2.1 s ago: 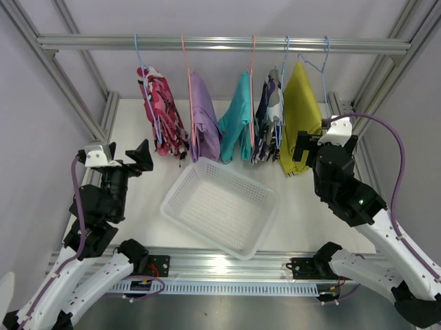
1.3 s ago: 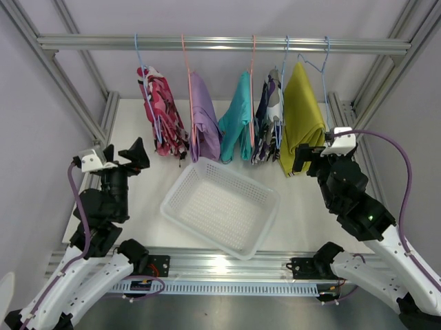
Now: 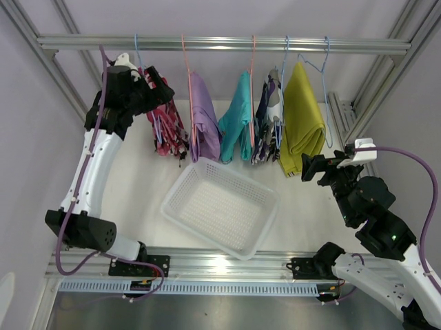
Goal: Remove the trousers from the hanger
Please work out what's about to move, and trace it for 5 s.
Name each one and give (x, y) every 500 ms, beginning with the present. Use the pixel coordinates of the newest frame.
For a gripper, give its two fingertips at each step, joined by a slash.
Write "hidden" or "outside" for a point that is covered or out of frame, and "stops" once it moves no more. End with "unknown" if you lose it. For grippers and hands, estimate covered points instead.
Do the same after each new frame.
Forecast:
pink camouflage trousers: (164, 115) (165, 110) (160, 109) (155, 109) (146, 118) (135, 133) (125, 148) (133, 146) (116, 153) (125, 150) (131, 151)
blue wire hanger: (149, 96) (143, 94) (140, 89) (137, 84) (132, 95) (126, 117) (120, 139) (117, 141) (110, 146) (110, 149) (111, 152)
robot's left gripper: (151, 102)/(172, 92) (160, 106)/(166, 97) (163, 91)/(163, 91) (159, 87)/(159, 87) (146, 85)/(146, 85) (129, 116)/(129, 116) (136, 130)/(136, 130) (130, 136)/(130, 136) (124, 141)/(124, 141) (121, 144)/(121, 144) (123, 147)/(123, 147)
robot's right gripper: (303, 153)/(334, 150) (303, 154)/(333, 150) (302, 154)/(332, 150) (300, 155)/(330, 151) (298, 157)/(328, 152) (287, 154)/(316, 146) (229, 156)/(240, 132) (161, 214)/(176, 184) (148, 210)/(167, 186) (137, 189)/(159, 167) (134, 178)/(157, 156)

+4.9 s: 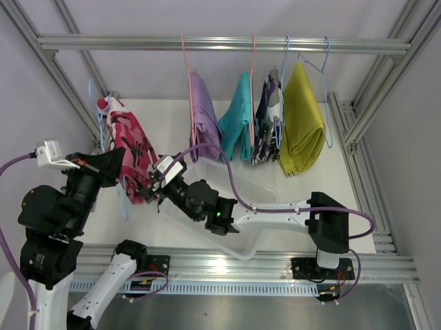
pink camouflage trousers: (131, 148) (129, 156) (134, 155) (128, 158) (130, 157) (134, 154) (139, 163) (144, 173) (141, 164) (159, 143) (194, 136)
blue wire hanger: (110, 151) (114, 153) (116, 154) (117, 153) (118, 155) (118, 155) (117, 154) (122, 147) (121, 143) (133, 133) (131, 155)
white plastic basket: (220, 208) (220, 208) (220, 208) (220, 208) (220, 208) (220, 208) (221, 210) (225, 216) stops
robot's left gripper: (123, 146)/(123, 146) (127, 148)/(127, 148) (129, 148)/(129, 148) (131, 148)/(131, 148) (131, 150)/(131, 150) (132, 151)/(132, 151) (126, 150)/(126, 150) (128, 143)/(128, 143) (125, 143)/(125, 143) (129, 155)/(129, 155) (137, 164)/(137, 164)
robot's right gripper: (135, 178)/(158, 156) (131, 182)/(153, 159) (128, 180)/(150, 156) (124, 177)/(146, 154) (126, 174)/(147, 153) (132, 161)/(133, 160) (135, 162)/(136, 161) (136, 153)/(137, 152) (133, 143)/(134, 142) (157, 117)/(158, 116) (204, 91)/(205, 90)

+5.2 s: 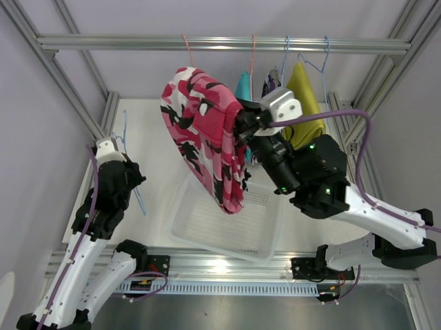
pink camouflage trousers: (207, 133) (243, 169) (268, 196) (265, 201) (239, 210) (223, 215) (217, 218) stops
blue wire hanger: (130, 164) (131, 165) (132, 166) (133, 166) (134, 167) (135, 168) stops
robot's right gripper: (223, 94)/(225, 93) (273, 146)/(275, 145) (288, 168)/(289, 167) (283, 169)/(284, 168) (218, 193)/(219, 192) (177, 217)/(188, 201) (181, 209)/(183, 206) (194, 214)/(194, 214) (195, 213)/(195, 213) (205, 199)/(205, 199) (206, 205)/(206, 205)

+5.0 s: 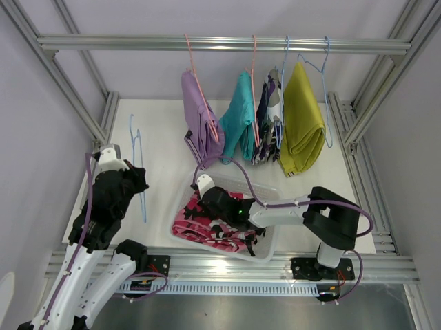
blue wire hanger: (139, 169) (140, 169) (143, 168) (135, 154) (137, 116) (130, 88) (135, 85) (136, 81) (131, 78) (132, 83) (134, 91)
robot's left gripper: (143, 169)/(143, 169) (145, 169)/(145, 169) (147, 169)/(147, 169) (140, 154)/(140, 154) (143, 115)/(143, 115) (134, 90)/(134, 90) (141, 89)/(141, 89) (140, 89)/(140, 89) (133, 84)/(133, 84) (134, 91)/(134, 91) (131, 88)/(132, 88)
robot's right gripper: (206, 205)/(206, 205) (194, 203)/(194, 203) (199, 218)/(199, 218) (201, 204)/(207, 198) (246, 193)/(263, 180) (253, 193)/(272, 181) stops

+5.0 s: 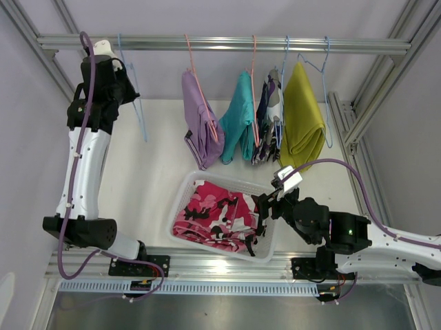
purple trousers: (203, 122) (203, 122) (203, 122) (202, 122) (201, 121) (200, 119) (199, 114) (202, 107) (202, 107) (188, 112) (169, 124)
pink wire hanger: (201, 92) (201, 92) (201, 92) (201, 92) (200, 93) (199, 94) (197, 94) (197, 93) (190, 91) (173, 99) (157, 116)
robot's left gripper: (131, 88)/(132, 88) (130, 89)/(132, 89) (102, 91)/(115, 88) (175, 102)/(185, 100) (196, 92)/(205, 90) (206, 93)/(215, 90) (211, 94)/(212, 94) (212, 93)/(212, 93) (203, 87)/(203, 87) (187, 99)/(187, 99) (169, 115)/(169, 115)
robot's right gripper: (253, 195)/(271, 182) (253, 195)/(271, 183) (252, 196)/(270, 183) (253, 196)/(272, 183) (253, 196)/(273, 183) (252, 196)/(274, 182) (250, 196)/(272, 182) (250, 196)/(272, 182) (251, 196)/(273, 182) (252, 196)/(274, 182) (218, 187)/(241, 170)

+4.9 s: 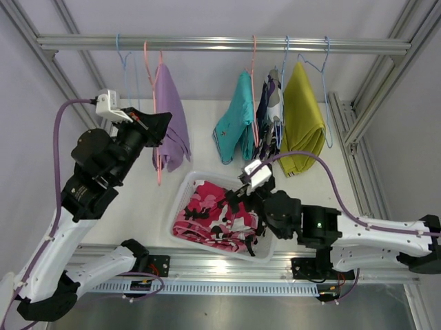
purple trousers: (171, 121) (167, 137) (172, 139) (168, 143) (167, 143) (167, 145) stops
pink wire hanger: (156, 113) (156, 128) (151, 131) (150, 135) stops
robot's left gripper: (169, 113)/(169, 113) (166, 126)/(166, 126) (158, 129)/(158, 129) (157, 132)/(157, 132) stops
robot's right gripper: (225, 187)/(248, 171) (181, 193)/(203, 173) (167, 196)/(187, 176) (163, 183)/(183, 164) (163, 172)/(183, 154) (168, 180)/(187, 161) (167, 181)/(187, 162) (169, 187)/(188, 168) (168, 175)/(187, 157) (160, 166)/(180, 147) (156, 171)/(173, 154)

